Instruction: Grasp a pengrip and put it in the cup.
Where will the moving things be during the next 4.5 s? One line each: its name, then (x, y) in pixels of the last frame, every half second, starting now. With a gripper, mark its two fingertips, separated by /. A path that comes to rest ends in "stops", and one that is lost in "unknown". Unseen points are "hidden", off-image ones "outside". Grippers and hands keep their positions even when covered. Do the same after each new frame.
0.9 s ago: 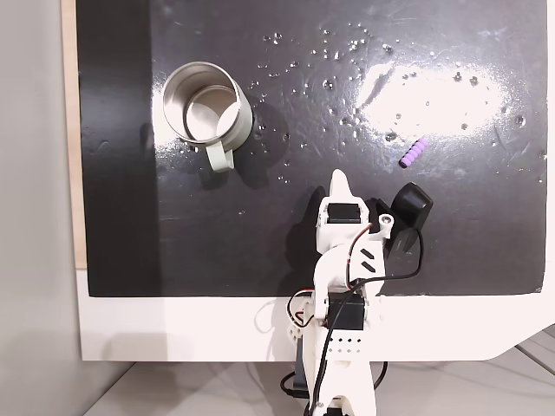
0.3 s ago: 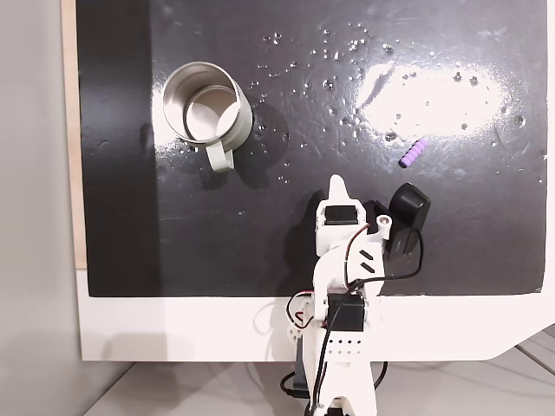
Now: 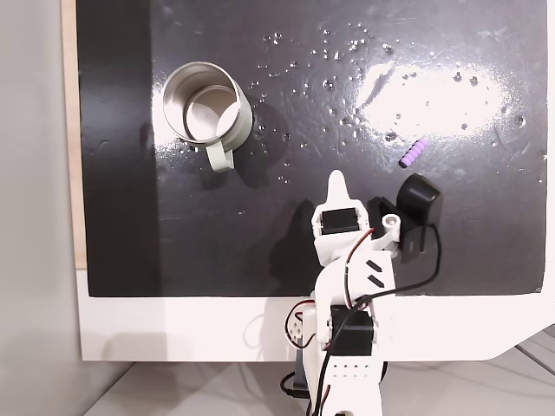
purple pen grip: (413, 153) (413, 153) hidden (413, 153) (413, 153) (415, 153) (425, 153) hidden hidden hidden
gripper: (344, 179)/(344, 179) (403, 159)/(403, 159) (419, 152)/(414, 143) (431, 169)/(418, 151) (426, 165)/(413, 147) (421, 161)/(413, 151) (433, 144)/(433, 144) (387, 102)/(387, 102) (270, 96)/(270, 96) (202, 105)/(202, 105)

